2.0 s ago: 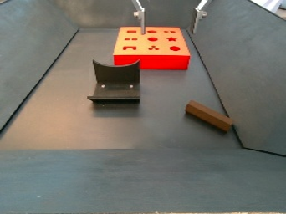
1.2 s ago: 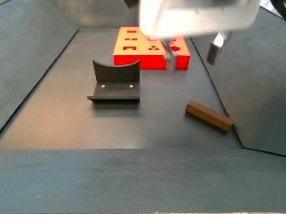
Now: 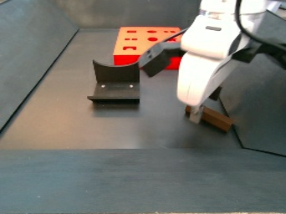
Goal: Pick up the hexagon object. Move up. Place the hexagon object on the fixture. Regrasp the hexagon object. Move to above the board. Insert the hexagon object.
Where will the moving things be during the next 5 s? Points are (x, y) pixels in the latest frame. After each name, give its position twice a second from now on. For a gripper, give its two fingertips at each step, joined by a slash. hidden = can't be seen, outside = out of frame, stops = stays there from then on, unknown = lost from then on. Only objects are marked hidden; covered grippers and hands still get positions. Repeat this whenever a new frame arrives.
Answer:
brown hexagonal peg: (209, 116) (209, 116) (207, 119) (208, 120) (210, 116) (213, 105) (217, 93) (223, 76) (221, 55) (201, 36) (168, 23)
gripper: (197, 118)/(212, 100) (186, 130)/(198, 109) (189, 123)/(195, 113) (191, 124)/(196, 114) (191, 120)/(197, 110) (194, 107)/(200, 97) (196, 95)/(201, 86) (200, 80)/(207, 70) (207, 58)/(214, 50) (177, 36)/(189, 32) (154, 24)/(168, 23)

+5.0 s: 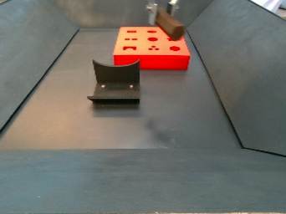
brown hexagonal peg: (168, 23) (147, 21) (132, 22) (122, 26) (116, 31) (118, 50) (118, 75) stops
gripper: (154, 24)/(168, 23) (135, 19)/(150, 20) (122, 19)/(138, 20) (112, 21)/(129, 21) (106, 19)/(123, 19) (109, 39)/(125, 38) (109, 65)/(123, 64) (108, 68)/(122, 68) (96, 57)/(129, 57) (91, 32)/(128, 31) (92, 7)/(129, 4)

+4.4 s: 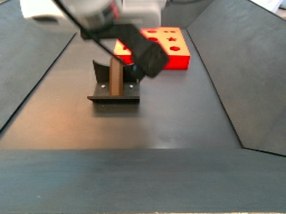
gripper: (92, 37)/(128, 36) (92, 11)/(129, 9) (94, 7)/(130, 3) (94, 9)/(130, 4) (93, 11)/(131, 5) (93, 9)/(132, 5) (93, 6)/(133, 4) (94, 10)/(134, 7) (100, 42)/(136, 39) (102, 63)/(135, 60) (101, 72)/(133, 70)

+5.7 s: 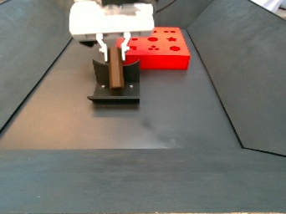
brown hexagonal peg: (116, 68) (114, 43) (114, 15) (114, 1) hidden hidden hidden hidden (177, 0) (177, 11) (178, 24)
gripper: (109, 62)/(124, 61) (107, 38)/(123, 38) (105, 9)/(124, 8) outside outside outside outside outside outside (170, 5)/(184, 5) (172, 18)/(185, 18)

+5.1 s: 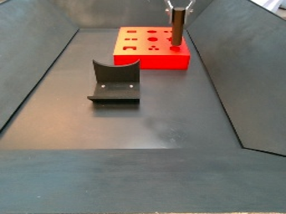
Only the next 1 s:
brown hexagonal peg: (178, 27) (174, 35) (171, 42)
gripper: (171, 22)/(184, 22) (170, 26)/(183, 27) (164, 37)/(176, 39)

